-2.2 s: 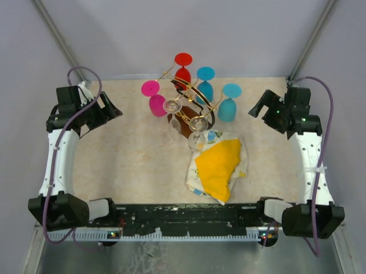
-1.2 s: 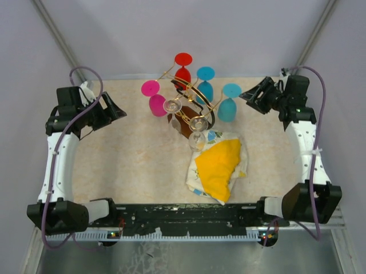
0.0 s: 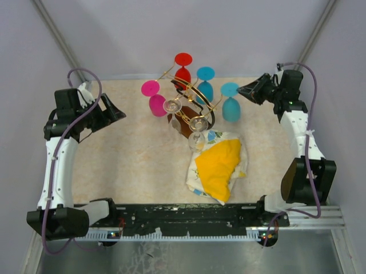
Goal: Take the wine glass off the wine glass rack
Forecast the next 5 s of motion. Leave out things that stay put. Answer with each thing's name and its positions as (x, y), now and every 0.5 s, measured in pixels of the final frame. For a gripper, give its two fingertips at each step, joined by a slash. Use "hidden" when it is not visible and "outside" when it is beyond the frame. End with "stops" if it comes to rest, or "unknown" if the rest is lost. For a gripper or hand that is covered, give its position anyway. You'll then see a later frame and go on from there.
light blue wine glass: (231, 104) (230, 105) (230, 103) (229, 101) (231, 99) (226, 97) (233, 105) (255, 113) (282, 120) (305, 125) (298, 123)
robot's right gripper: (238, 89)/(239, 91) (235, 88)/(236, 90) (232, 87)/(232, 87) (233, 86)/(233, 86) (235, 84)/(235, 84) (227, 80)/(227, 80) (232, 91)/(232, 91) (255, 107)/(256, 107) (273, 111)/(273, 111) (280, 115)/(280, 115) (278, 121)/(278, 121)

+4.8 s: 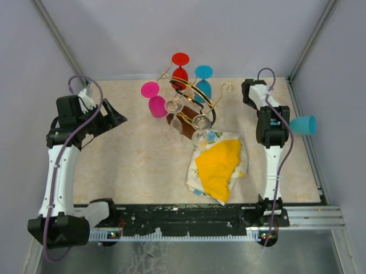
light blue wine glass: (297, 124) (298, 119) (297, 116) (288, 116) (285, 114) (284, 114) hidden hidden hidden (284, 114) (284, 114)
robot's left gripper: (112, 126)/(126, 119) (116, 124)/(130, 117) (118, 125)/(131, 118) (118, 125)/(131, 118) (118, 126)/(131, 118) (118, 125)/(130, 117) (115, 123)/(129, 115) (115, 116)/(128, 107) (121, 99)/(131, 90) (132, 93)/(140, 85) (135, 90)/(144, 82)
robot's right gripper: (277, 122)/(277, 122) (279, 121)/(279, 121) (279, 123)/(279, 123) (270, 124)/(278, 118) (264, 123)/(274, 117) (257, 116)/(258, 116) (243, 105)/(243, 105) (251, 91)/(256, 92) (233, 64)/(239, 69) (218, 61)/(222, 65) (212, 62)/(215, 66)

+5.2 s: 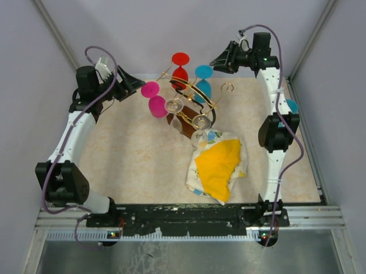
blue wine glass: (203, 86) (204, 86) (205, 84) (206, 82) (208, 80) (209, 79) (206, 76) (201, 80) (206, 86) (210, 87) (212, 88)
robot's left gripper: (136, 90)/(144, 83) (140, 91)/(148, 84) (144, 91)/(149, 87) (146, 91)/(146, 91) (145, 93)/(148, 90) (146, 92)/(146, 92) stops
robot's right gripper: (209, 65)/(212, 69) (206, 71)/(207, 73) (206, 72)/(206, 72) (206, 73)/(207, 73) (210, 69)/(210, 69) (212, 68)/(212, 69) (211, 63)/(211, 64) (203, 65)/(203, 65) (207, 78)/(208, 78) (215, 76)/(215, 76) (217, 77)/(217, 77)

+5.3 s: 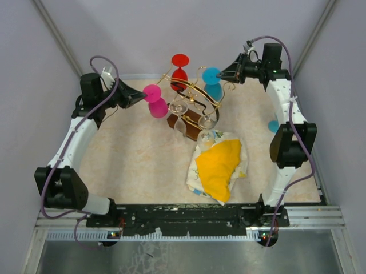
pink wine glass: (157, 104) (157, 106) (156, 106) (155, 106) (153, 108) (152, 108) (150, 107) (150, 105) (150, 102) (148, 100) (144, 101)
robot's left gripper: (146, 95)/(146, 95) (144, 95)/(145, 94) (144, 97)/(146, 95) (144, 98)/(146, 96) (146, 100)/(147, 97) (146, 98)/(147, 97) (147, 98)/(148, 96) (147, 93)/(147, 93) (147, 90)/(147, 90) (139, 92)/(139, 92) (136, 91)/(136, 91)

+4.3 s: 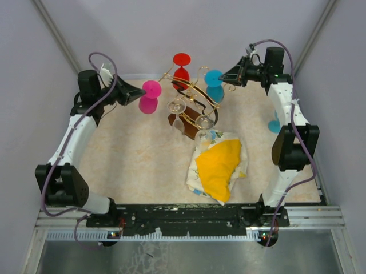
blue wine glass: (214, 90) (214, 90) (214, 90) (214, 89) (214, 87) (215, 83) (228, 79) (251, 77) (273, 75) (286, 74) (289, 72)
pink wine glass: (149, 100) (145, 101) (147, 100) (151, 98) (159, 97) (160, 100) (151, 106) (136, 112) (121, 119) (108, 120) (96, 121)
robot's left gripper: (144, 91)/(144, 91) (136, 93)/(136, 93) (137, 87)/(137, 87) (142, 81)/(142, 81) (150, 76)/(150, 76) (150, 82)/(150, 82) (146, 92)/(146, 92) (140, 100)/(140, 100) (125, 102)/(125, 102) (119, 105)/(119, 105) (105, 105)/(105, 105)
robot's right gripper: (219, 78)/(219, 79) (219, 78)/(219, 79) (219, 78)/(219, 79) (219, 77)/(219, 78) (219, 76)/(219, 76) (220, 71)/(220, 71) (231, 55)/(231, 55) (244, 62)/(244, 62) (250, 78)/(251, 78) (263, 79)/(263, 79) (267, 77)/(267, 77)

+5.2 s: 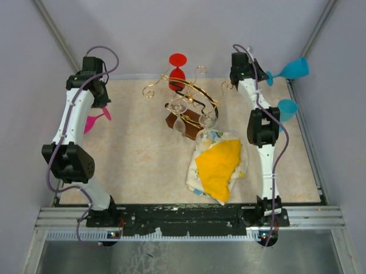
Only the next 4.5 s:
blue wine glass: (290, 71) (291, 83) (288, 85) (285, 85) (275, 84) (271, 85) stops
pink wine glass: (90, 122) (87, 122) (88, 123) (89, 124) (90, 124) (86, 128) (77, 137) (71, 142) (73, 141) (77, 134)
robot's left gripper: (101, 107)/(101, 107) (98, 107)/(98, 107) (99, 108)/(99, 108) (101, 109)/(101, 109) (101, 110)/(101, 110) (100, 114)/(100, 114) (96, 126)/(96, 126) (94, 133)/(94, 133) (97, 137)/(97, 137) (102, 138)/(102, 138)
robot's right gripper: (268, 78)/(268, 78) (269, 88)/(269, 88) (267, 92)/(267, 92) (265, 95)/(266, 95) (257, 99)/(261, 97) (254, 100)/(259, 97) (252, 100)/(258, 97) (250, 101)/(258, 97) stops

